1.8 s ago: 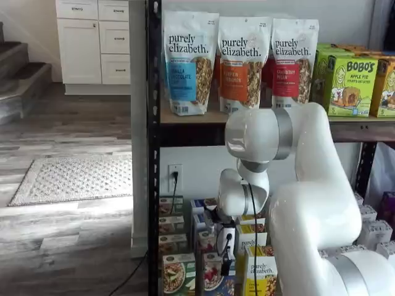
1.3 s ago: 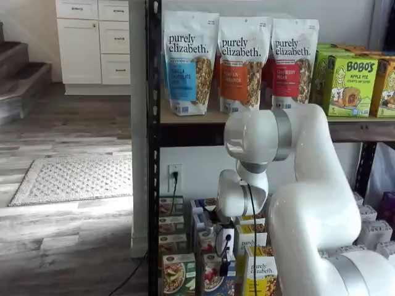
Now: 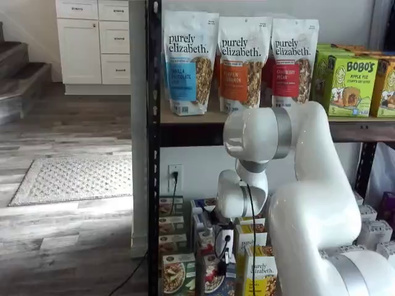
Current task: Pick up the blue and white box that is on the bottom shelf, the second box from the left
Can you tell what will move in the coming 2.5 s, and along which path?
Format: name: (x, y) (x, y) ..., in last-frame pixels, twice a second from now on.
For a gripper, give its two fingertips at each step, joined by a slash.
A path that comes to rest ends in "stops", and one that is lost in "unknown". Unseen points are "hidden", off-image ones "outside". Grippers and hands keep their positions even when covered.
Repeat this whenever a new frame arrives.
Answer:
blue and white oatmeal box: (218, 276) (221, 277) (224, 277) (229, 278) (234, 277) (239, 267)
robot gripper: (222, 274)/(222, 269) (224, 275)/(225, 270) (227, 276)/(227, 271) (231, 278)/(232, 273) (237, 276)/(237, 271) (243, 261)/(242, 256)

